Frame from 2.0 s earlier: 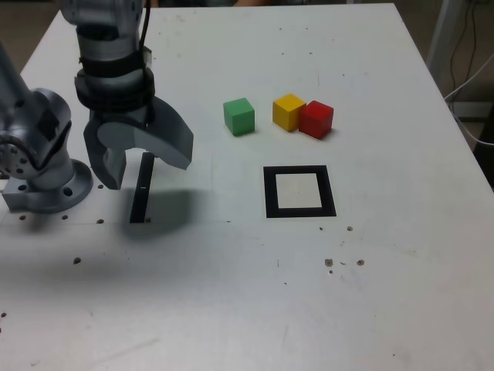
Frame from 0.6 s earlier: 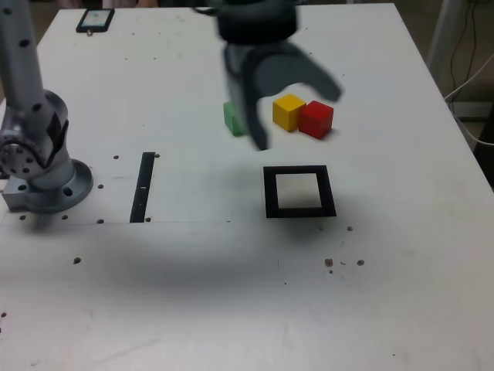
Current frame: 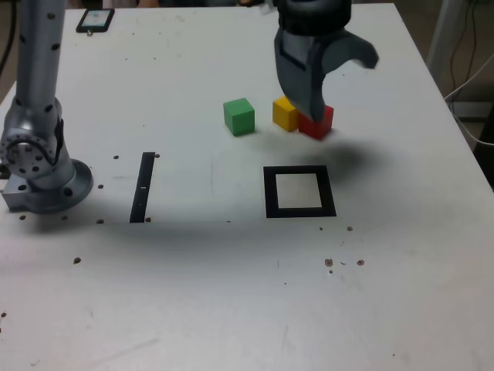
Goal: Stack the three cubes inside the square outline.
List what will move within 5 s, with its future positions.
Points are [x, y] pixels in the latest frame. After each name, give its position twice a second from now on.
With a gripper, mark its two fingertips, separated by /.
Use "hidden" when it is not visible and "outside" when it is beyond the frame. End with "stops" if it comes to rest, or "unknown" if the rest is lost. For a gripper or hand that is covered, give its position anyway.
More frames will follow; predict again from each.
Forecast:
red cube: [316, 120] [316, 120] [316, 120] [316, 120] [316, 120] [316, 120] [316, 120] hidden hidden [304, 133] [295, 170]
gripper: [366, 87]/[312, 112] [356, 107]/[314, 132] [336, 103]/[303, 131] [333, 105]/[305, 131] [322, 109]/[298, 132] [319, 122]/[300, 139] [326, 123]/[308, 139] [315, 130]/[305, 139] [322, 125]/[315, 131] [313, 137]/[302, 143] [294, 184]/[280, 186]

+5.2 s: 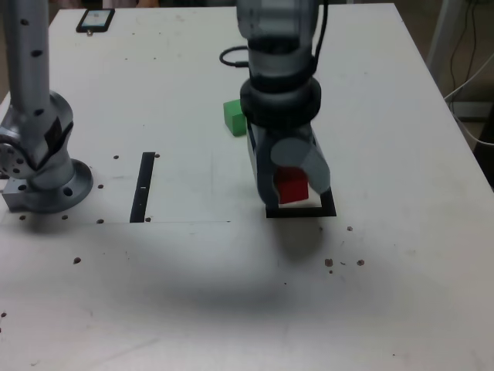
gripper: [296, 193]/[280, 195] [303, 195]/[284, 197] [307, 185]/[288, 185] [303, 190]/[282, 189] [332, 198]/[279, 193] [345, 188]/[277, 184] [338, 111]/[278, 128] [333, 94]/[281, 111] [324, 99]/[273, 111] [324, 105]/[276, 115] [315, 112]/[276, 120]

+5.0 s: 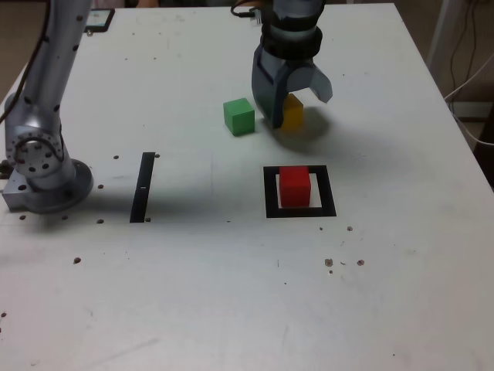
yellow cube: [288, 113] [289, 112] [291, 113] [296, 104] [295, 109] [290, 136] [291, 159] [297, 163] [297, 162] [294, 164] [293, 166]
gripper: [315, 111]/[276, 119] [307, 114]/[278, 120] [303, 115]/[280, 120] [307, 117]/[286, 121] [316, 109]/[290, 110] [309, 144]/[280, 144] [307, 166]/[278, 166] [314, 172]/[285, 173] [315, 170]/[284, 171] [338, 169]/[277, 171] [342, 158]/[270, 161]

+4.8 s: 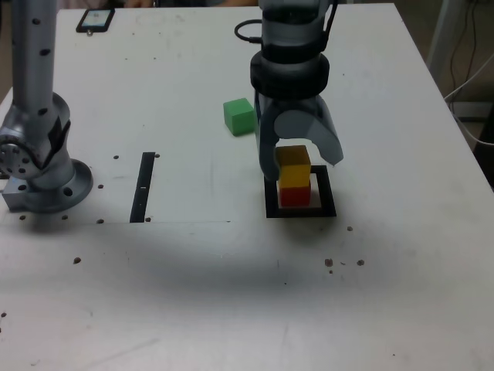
green cube: [239, 117] [239, 117] [239, 117] [239, 117] [239, 117] [239, 117] [238, 117] [236, 117] [242, 101] [249, 97] [269, 116]
gripper: [347, 167]/[276, 169] [331, 132]/[258, 138] [283, 89]/[220, 96] [264, 101]/[209, 104] [267, 113]/[215, 116] [258, 122]/[218, 123] [250, 125]/[221, 124] [241, 122]/[224, 121] [241, 113]/[228, 112] [255, 92]/[240, 91] [274, 122]/[257, 120]

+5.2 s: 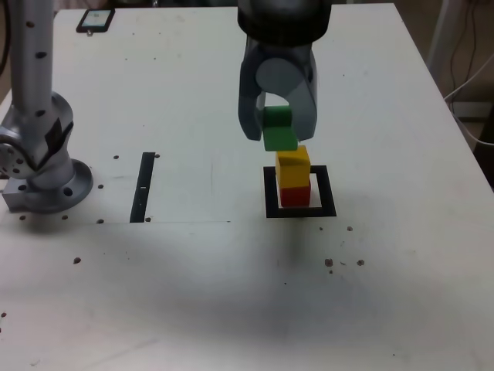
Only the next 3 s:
green cube: [279, 128] [281, 133] [291, 137] [292, 148] stops
gripper: [284, 133]/[267, 131] [288, 139]/[269, 136] [303, 143]/[280, 139] [350, 153]/[273, 139] [319, 115]/[241, 104] [205, 141]/[128, 128] [200, 173]/[129, 164]

